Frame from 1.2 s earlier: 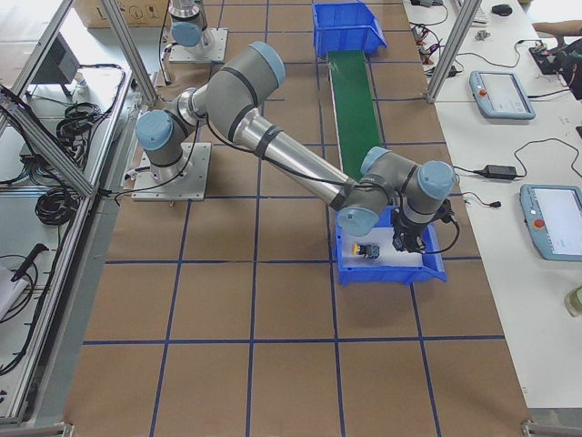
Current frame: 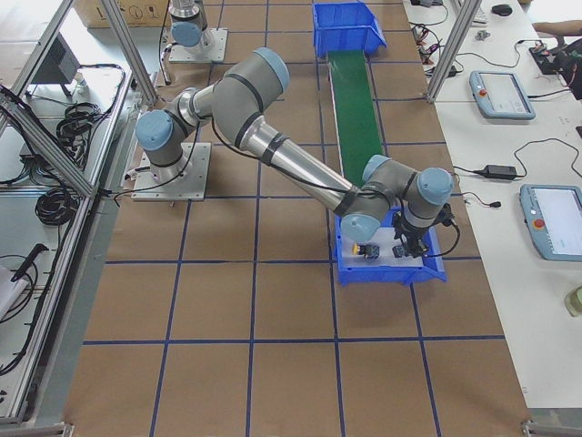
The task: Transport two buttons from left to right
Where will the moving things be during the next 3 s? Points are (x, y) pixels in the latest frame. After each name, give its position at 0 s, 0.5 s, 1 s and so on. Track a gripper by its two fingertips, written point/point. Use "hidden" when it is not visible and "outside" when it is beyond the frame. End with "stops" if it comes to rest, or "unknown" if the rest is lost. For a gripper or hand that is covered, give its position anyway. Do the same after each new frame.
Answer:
robot's right gripper: (399, 238)/(409, 255) (402, 235)/(411, 250) (410, 198)/(422, 211) (403, 132)/(413, 143) (366, 85)/(373, 103) (336, 69)/(342, 88) (318, 55)/(321, 74)

